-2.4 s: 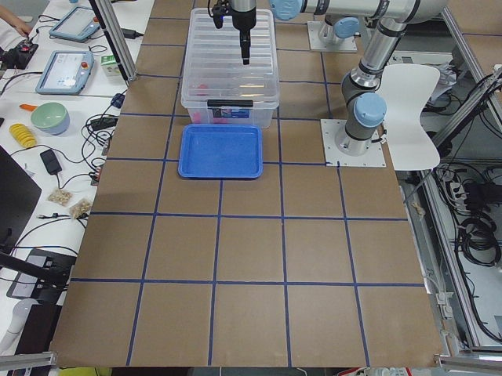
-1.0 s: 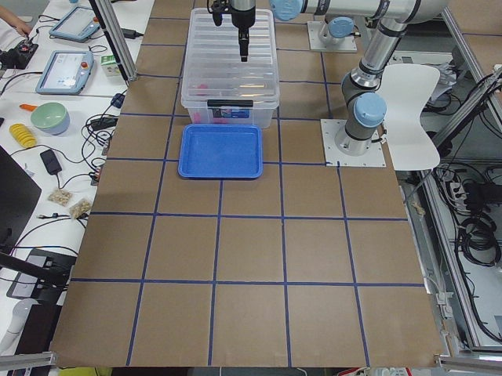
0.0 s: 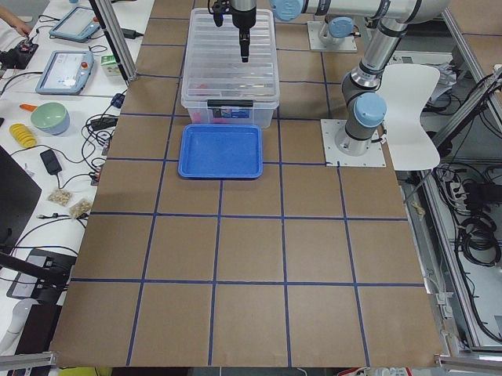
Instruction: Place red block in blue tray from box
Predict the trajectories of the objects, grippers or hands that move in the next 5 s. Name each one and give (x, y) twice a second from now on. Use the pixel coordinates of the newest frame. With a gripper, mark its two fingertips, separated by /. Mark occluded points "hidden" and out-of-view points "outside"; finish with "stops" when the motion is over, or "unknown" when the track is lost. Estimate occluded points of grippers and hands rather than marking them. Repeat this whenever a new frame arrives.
clear plastic box lid: (231, 55) (231, 55) (231, 55) (231, 54) (231, 48) (231, 37) (232, 27) (232, 21) (232, 18) stops
robot's left gripper: (246, 61)/(246, 44) (247, 60)/(247, 43) (246, 63)/(246, 46) (246, 63)/(246, 46) (247, 63)/(247, 46) (247, 63)/(247, 46) (246, 65)/(245, 48) (244, 71)/(243, 55) (241, 78)/(242, 65) (240, 85)/(242, 75) (240, 98)/(241, 88)
robot's right gripper: (228, 7)/outside (228, 12)/(229, 2) (228, 14)/(229, 5) (228, 13)/(229, 4) (228, 10)/(229, 0) (229, 3)/outside outside outside outside outside outside

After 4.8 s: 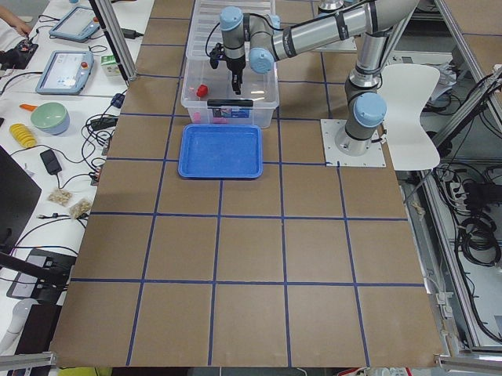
red block: hidden hidden hidden hidden hidden hidden (226, 90) (223, 110) (220, 130) (220, 144) (222, 150)
robot's left gripper: (239, 95)/(241, 85) (239, 102)/(241, 93) (236, 107)/(238, 98) (237, 111)/(239, 101) (236, 110)/(237, 104) (230, 100)/(232, 94) (227, 81)/(228, 75) (222, 111)/(222, 104) (220, 141)/(220, 133) (222, 151)/(222, 145) (225, 155)/(225, 148)

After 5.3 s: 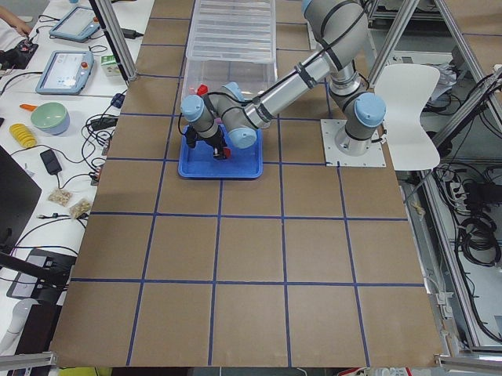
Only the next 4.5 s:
clear plastic box lid: (232, 15) (232, 15) (232, 18) (232, 22) (232, 29) (231, 38) (231, 51) stops
robot's left gripper: (226, 156)/(226, 148) (219, 155)/(219, 138) (208, 130)/(209, 111) (219, 78)/(220, 61) (237, 58)/(238, 43) (244, 58)/(246, 43) (250, 63)/(252, 48) stops
robot's right gripper: outside outside outside outside outside (237, 4)/outside (237, 9)/outside (237, 11)/(238, 1) (232, 2)/outside outside

